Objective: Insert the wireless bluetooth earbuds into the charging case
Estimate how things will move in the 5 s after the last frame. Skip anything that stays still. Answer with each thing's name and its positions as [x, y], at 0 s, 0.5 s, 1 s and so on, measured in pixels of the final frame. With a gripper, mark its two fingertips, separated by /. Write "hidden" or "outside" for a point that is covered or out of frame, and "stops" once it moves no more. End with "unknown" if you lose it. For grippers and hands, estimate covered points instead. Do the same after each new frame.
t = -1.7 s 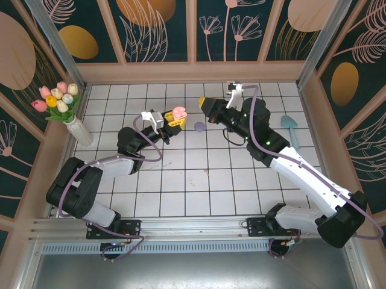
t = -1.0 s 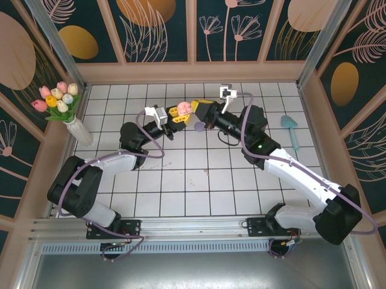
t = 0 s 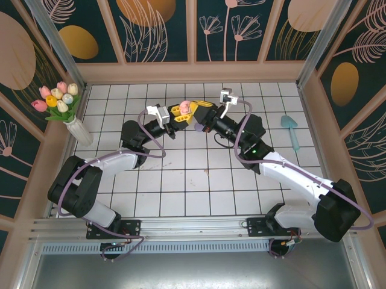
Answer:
pink charging case: [185, 108] [185, 107] [185, 108] [182, 110] [175, 113] [170, 114] stops
pink earbud: [189, 110] [189, 109] [208, 138] [228, 160] [238, 160] hidden hidden hidden hidden hidden hidden
robot's left gripper: [190, 109]/[192, 113] [190, 108]/[192, 113] [190, 109]/[192, 113] [184, 115]/[186, 119] [179, 113]/[182, 116] [174, 117]/[177, 119] stops
robot's right gripper: [192, 103]/[193, 103] [192, 103]/[193, 103] [193, 102]/[193, 102] [204, 111]/[207, 112] [230, 143]/[239, 149] [203, 161]/[213, 161] [202, 170]/[210, 168] [203, 171]/[209, 170] [203, 172]/[208, 171] [204, 172]/[206, 171] [209, 165]/[210, 165]

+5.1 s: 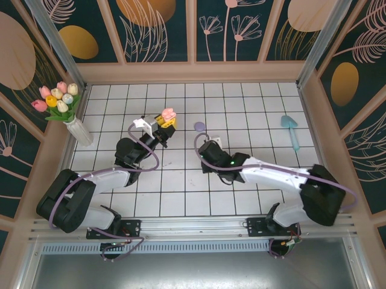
pink charging case: [168, 114] [178, 111] [171, 108] [168, 107] [168, 107] [168, 107] [168, 106] [166, 106] stops
robot's left gripper: [172, 116]/[175, 118] [181, 112]/[184, 116] [175, 110]/[178, 112] [171, 108]/[175, 110] [171, 108]/[174, 110] [171, 108]/[175, 110] [171, 108]/[175, 110] [169, 106]/[173, 108] stops
robot's right gripper: [208, 159]/[209, 159] [208, 113]/[209, 113] [224, 119]/[228, 120] [214, 102]/[223, 106] [206, 91]/[213, 93] [207, 96]/[212, 98] [209, 100]/[212, 101] [210, 110]/[212, 110] [209, 135]/[211, 135] [210, 158]/[218, 159] [201, 156]/[208, 157]

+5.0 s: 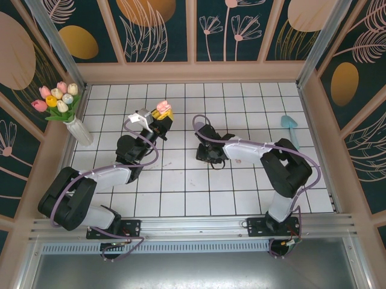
robot's right gripper: [201, 156]/[208, 157] [199, 162]/[205, 163] [200, 159]/[207, 160] [200, 172]/[207, 173] [204, 167]/[211, 167] [195, 156]/[203, 157] [189, 148]/[197, 149] [188, 157]/[195, 157] [192, 161]/[200, 160] [192, 167]/[203, 168] [190, 170]/[201, 171]

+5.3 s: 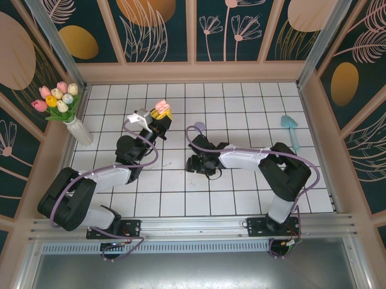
pink charging case: [162, 107] [162, 107] [162, 107] [162, 107] [162, 108] [162, 108] [161, 107] [161, 107] [163, 109] [167, 112] [170, 114]
robot's left gripper: [165, 108]/[169, 110] [165, 108]/[169, 110] [165, 108]/[169, 110] [165, 108]/[169, 110] [165, 108]/[169, 110] [165, 109]/[169, 111] [165, 108]/[168, 110] [164, 108]/[168, 110] [165, 109]/[169, 111] [166, 110]/[169, 112] [173, 115]/[176, 118]
robot's right gripper: [191, 168]/[202, 170] [191, 159]/[202, 162] [194, 157]/[205, 157] [194, 159]/[204, 158] [191, 164]/[200, 163] [192, 164]/[200, 162] [193, 164]/[200, 162] [194, 164]/[198, 163] [203, 163]/[205, 162] [210, 156]/[212, 156] [205, 131]/[208, 131]

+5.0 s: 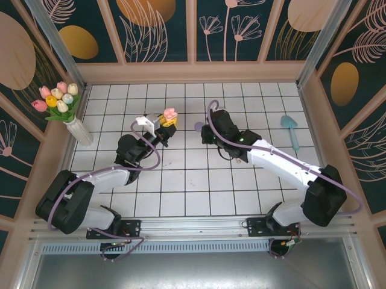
pink charging case: [170, 114] [175, 115] [180, 115] [182, 107] stops
robot's left gripper: [173, 116]/[176, 118] [180, 119]/[183, 123] [183, 117]/[186, 120] [185, 108]/[187, 112] stops
robot's right gripper: [205, 130]/[208, 130] [201, 105]/[203, 105] [194, 99]/[196, 99] [190, 103]/[192, 103] [188, 102]/[190, 101] [183, 106]/[185, 105] [183, 106]/[185, 105] [184, 105]/[186, 104] stops

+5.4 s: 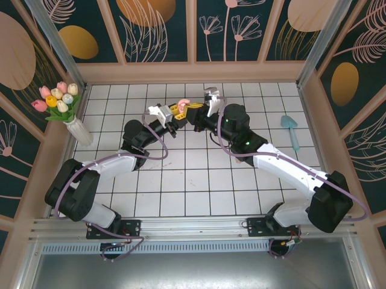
pink charging case: [184, 105] [183, 105] [182, 107] [181, 110] stops
pink earbud: [238, 160] [238, 160] [238, 160] [238, 160] hidden [221, 167] hidden hidden hidden [221, 166] [221, 166]
robot's right gripper: [185, 107]/[187, 106] [188, 107]/[195, 104] [217, 104]/[226, 107] [238, 153]/[247, 159] [236, 153]/[245, 159] [220, 158]/[227, 163] [216, 152]/[223, 157] [214, 165]/[222, 169] [216, 167]/[224, 172] [214, 153]/[222, 158] [217, 159]/[226, 163]

